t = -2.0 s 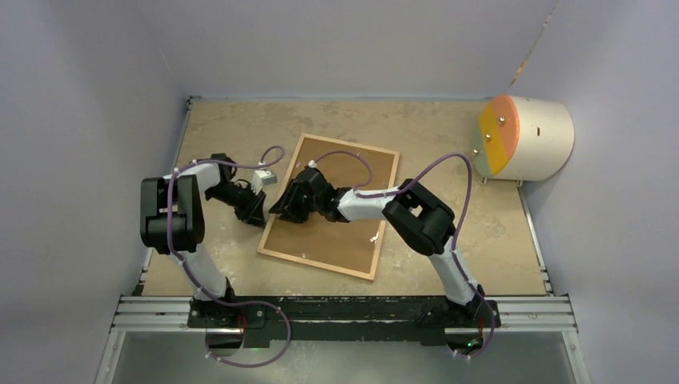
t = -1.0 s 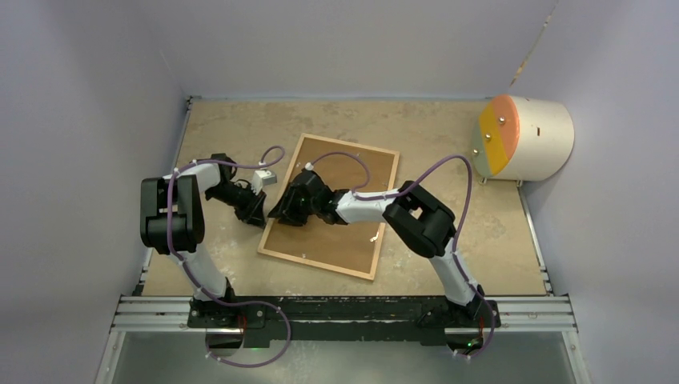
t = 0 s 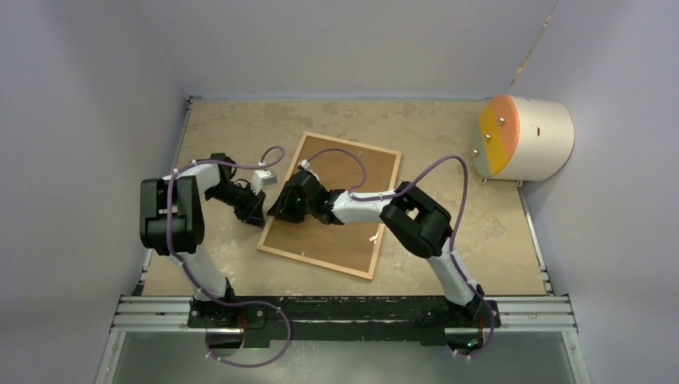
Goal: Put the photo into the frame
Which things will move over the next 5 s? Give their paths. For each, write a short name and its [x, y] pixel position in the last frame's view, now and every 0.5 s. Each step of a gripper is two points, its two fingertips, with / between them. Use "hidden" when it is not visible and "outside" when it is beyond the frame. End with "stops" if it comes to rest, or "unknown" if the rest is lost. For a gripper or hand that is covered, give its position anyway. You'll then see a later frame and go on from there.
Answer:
robot's left gripper: [265, 224]/[266, 226] [265, 224]/[266, 226] [265, 227]/[266, 229] [265, 228]/[266, 230] [279, 230]/[280, 232] [286, 226]/[286, 229] [286, 227]/[286, 229] [286, 227]/[286, 229] [286, 227]/[286, 229] [276, 222]/[277, 224] [275, 224]/[277, 229]
robot's right gripper: [271, 211]/[279, 215] [274, 212]/[277, 213] [301, 196]/[316, 205] [364, 179]/[381, 192] [312, 216]/[324, 222] [291, 221]/[300, 228] [292, 219]/[296, 222] [292, 218]/[294, 219] [291, 217]/[293, 218] [317, 192]/[333, 205] [389, 164]/[408, 179]

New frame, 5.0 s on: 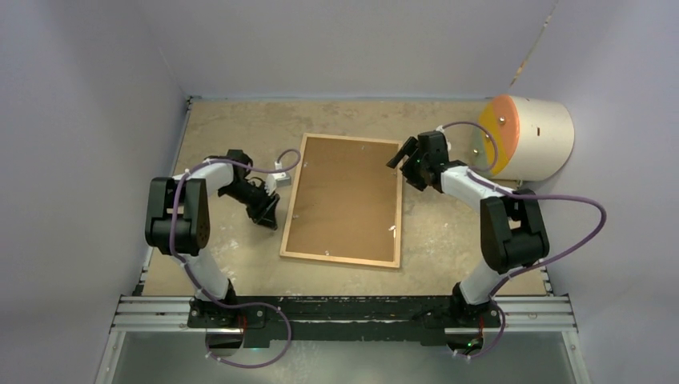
robot's left gripper: [275, 221]/[277, 226] [288, 173]/[291, 176] [293, 179]/[295, 180] stops
robot's right gripper: [388, 164]/[406, 179] [332, 147]/[345, 154] [305, 158]/[314, 163] [297, 162]/[305, 168] stops

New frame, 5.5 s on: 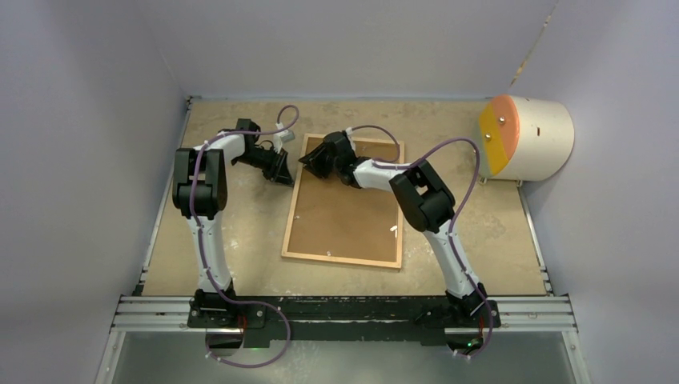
wooden picture frame: [348, 197] [348, 197] [348, 197] [348, 197] [344, 199] [336, 202] [336, 202] [337, 202] [342, 208] [346, 213] [346, 213]
robot's left gripper: [294, 183]/[295, 184] [294, 183]/[295, 184] [290, 189]/[292, 191] [286, 211]/[288, 215] [296, 221]/[298, 228] [298, 224]/[300, 240] [244, 158]/[254, 166] [252, 187]/[258, 192] [266, 219]/[269, 226] [269, 210]/[273, 214] [274, 214]/[276, 216]
robot's right gripper: [301, 161]/[305, 167] [300, 161]/[305, 167] [308, 150]/[325, 164] [401, 152]/[421, 170] [354, 139]/[375, 150] [320, 139]/[342, 146] [380, 171]/[404, 183] [389, 209]/[411, 223] [394, 192]/[416, 205] [354, 165]/[374, 172] [291, 184]/[303, 185]

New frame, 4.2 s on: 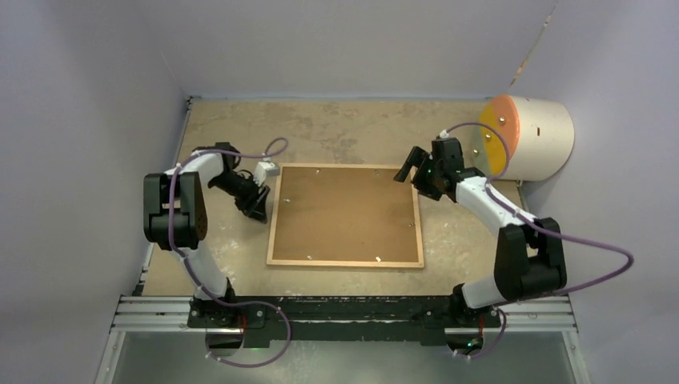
robot's right gripper: [395, 178]/[418, 191] [312, 181]/[329, 185] [286, 185]/[297, 187] [280, 192]/[290, 194] [277, 197]/[287, 199] [277, 198]/[286, 200] [274, 205]/[284, 207] [275, 202]/[286, 205] stops

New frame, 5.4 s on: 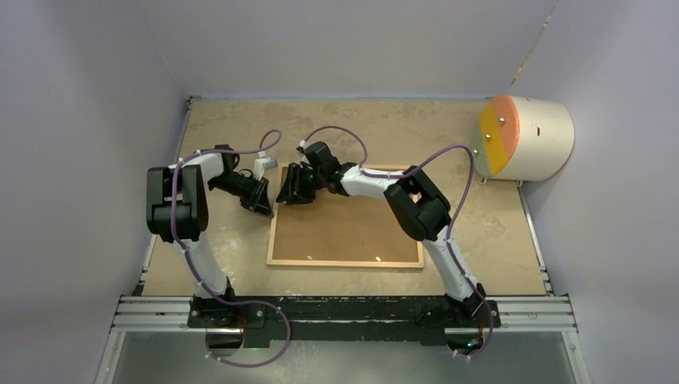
wooden picture frame: [346, 213] [346, 213] [346, 213] [346, 213] [346, 213] [346, 213] [346, 213] [345, 212] [341, 206] [335, 198] [331, 191]
robot's left gripper: [273, 214]/[274, 215] [273, 214]/[274, 215] [273, 214]/[274, 215] [273, 214]/[274, 215] [265, 208]/[270, 212] [259, 202]/[265, 209] [257, 201]/[264, 211] [259, 197]/[266, 213] [259, 194]/[260, 222] [263, 195]/[259, 227] [272, 188]/[269, 206]
robot's right gripper: [278, 201]/[287, 203] [276, 201]/[285, 203] [275, 200]/[283, 203] [274, 199]/[282, 202] [294, 210]/[311, 204] [327, 267]/[333, 248] [330, 273]/[332, 257] [326, 259]/[326, 259] [310, 244]/[310, 244] [300, 226]/[300, 225] [290, 213]/[290, 213]

